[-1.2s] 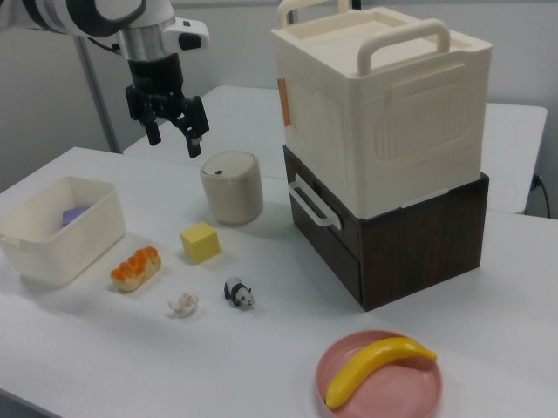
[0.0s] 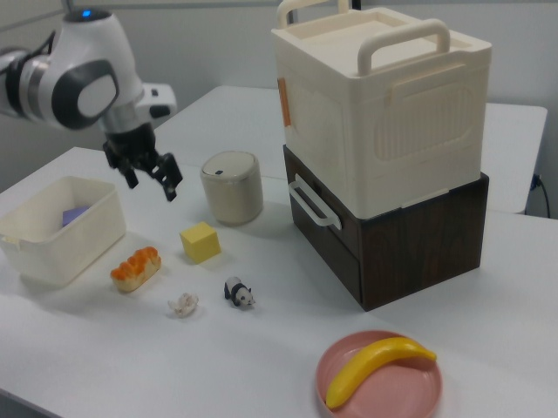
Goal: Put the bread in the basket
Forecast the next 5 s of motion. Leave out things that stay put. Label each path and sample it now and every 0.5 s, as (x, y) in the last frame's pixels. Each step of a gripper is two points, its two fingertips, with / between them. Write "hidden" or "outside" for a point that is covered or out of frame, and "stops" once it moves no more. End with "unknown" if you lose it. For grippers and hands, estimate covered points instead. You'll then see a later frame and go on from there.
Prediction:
orange-topped bread: (136, 269) (136, 269) (136, 269) (137, 270) (138, 271) (141, 246) (145, 214) (109, 204) (69, 197) hidden hidden
gripper: (174, 198)/(140, 187) (151, 230)/(120, 218) (148, 251)/(117, 239) (153, 264)/(122, 256) (158, 268)/(128, 262) (151, 267)/(143, 265) (155, 218)/(150, 216) (102, 197)/(97, 196) (61, 190)/(53, 189) (64, 190)/(33, 186) (83, 199)/(52, 195)

